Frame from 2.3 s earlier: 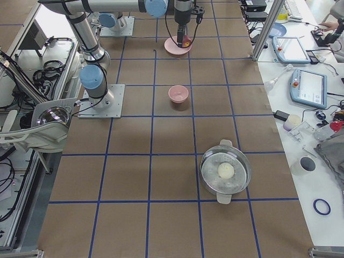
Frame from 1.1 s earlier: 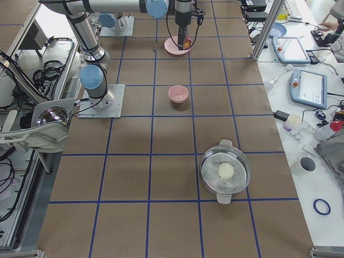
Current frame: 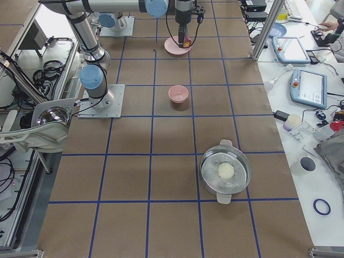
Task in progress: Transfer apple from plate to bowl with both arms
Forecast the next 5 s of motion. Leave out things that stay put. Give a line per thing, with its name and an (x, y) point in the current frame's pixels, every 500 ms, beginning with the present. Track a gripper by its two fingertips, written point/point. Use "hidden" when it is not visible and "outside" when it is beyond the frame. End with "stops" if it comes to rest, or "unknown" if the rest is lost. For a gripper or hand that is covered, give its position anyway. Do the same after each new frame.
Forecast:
red-yellow apple: (186, 42) (186, 42) (186, 42) (186, 42) (186, 42) (186, 42) hidden hidden (186, 42) (188, 39) (192, 34)
left gripper: (181, 48)/(181, 44) (181, 48)/(181, 44) (181, 48)/(181, 44) (181, 48)/(181, 45) (181, 48)/(181, 45) (182, 56)/(182, 52) (183, 72)/(183, 69) (184, 89)/(184, 85) (180, 100)/(181, 96) (177, 105)/(178, 101) (176, 104)/(177, 102)
right gripper: outside outside outside outside outside outside outside (186, 38)/(184, 34) (187, 41)/(184, 37) (189, 41)/(187, 37) (193, 36)/(191, 32)

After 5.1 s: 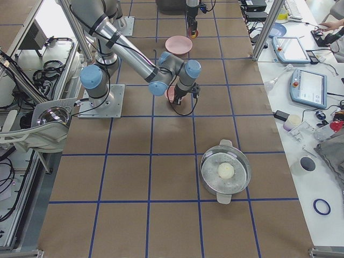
red-yellow apple: (193, 33) (193, 28) (193, 23) (192, 23) (189, 26) (188, 27) hidden hidden hidden (175, 66) (175, 66)
small pink bowl: (175, 94) (177, 79) (179, 64) (179, 62) (177, 65) stops
left gripper: (176, 104)/(176, 102) (176, 89)/(177, 87) (177, 74)/(178, 73) (178, 71)/(178, 69) (179, 73)/(179, 70) (182, 77)/(183, 73) (189, 84)/(189, 79) (190, 78)/(191, 74) (190, 70)/(190, 66) (190, 62)/(190, 58) (189, 55)/(189, 51)
right gripper: (193, 35)/(192, 31) (193, 30)/(192, 26) (193, 25)/(193, 21) (192, 25)/(191, 21) (189, 28)/(188, 23) (185, 33)/(184, 28) (178, 40)/(178, 36) outside outside outside outside

